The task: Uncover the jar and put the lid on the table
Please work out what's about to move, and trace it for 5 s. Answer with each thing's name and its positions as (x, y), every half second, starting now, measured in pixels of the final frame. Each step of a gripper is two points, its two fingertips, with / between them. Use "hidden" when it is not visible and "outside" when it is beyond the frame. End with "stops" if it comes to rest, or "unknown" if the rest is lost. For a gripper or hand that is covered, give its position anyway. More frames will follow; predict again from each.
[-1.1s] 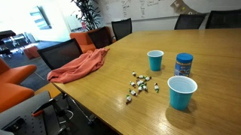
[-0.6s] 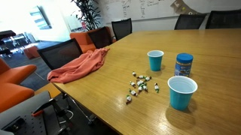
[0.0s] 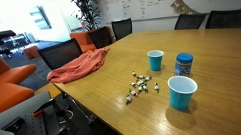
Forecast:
blue jar lid: (185, 57) (185, 57) (185, 57) (185, 57) (185, 57) (185, 57) (185, 57) (184, 57) (184, 58) (185, 58) (183, 52)
gripper: outside outside outside/(158, 5) (179, 1)/(160, 6) (184, 31)/(168, 28) (188, 48)/(174, 43) (193, 54)/(178, 49) (193, 58)/(179, 52) (192, 59)/(179, 54) (191, 59)/(180, 55) (191, 56)/(180, 51)

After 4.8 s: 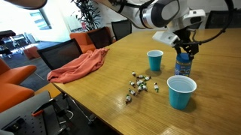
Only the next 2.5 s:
blue jar lid: (185, 57) (182, 44) (156, 44) (131, 51) (119, 59) (117, 62)
gripper: (191, 59)/(180, 54) (189, 45)/(178, 42) (165, 40)/(154, 40) (132, 51)/(124, 52) (122, 56)/(113, 57) (123, 61)/(112, 63)

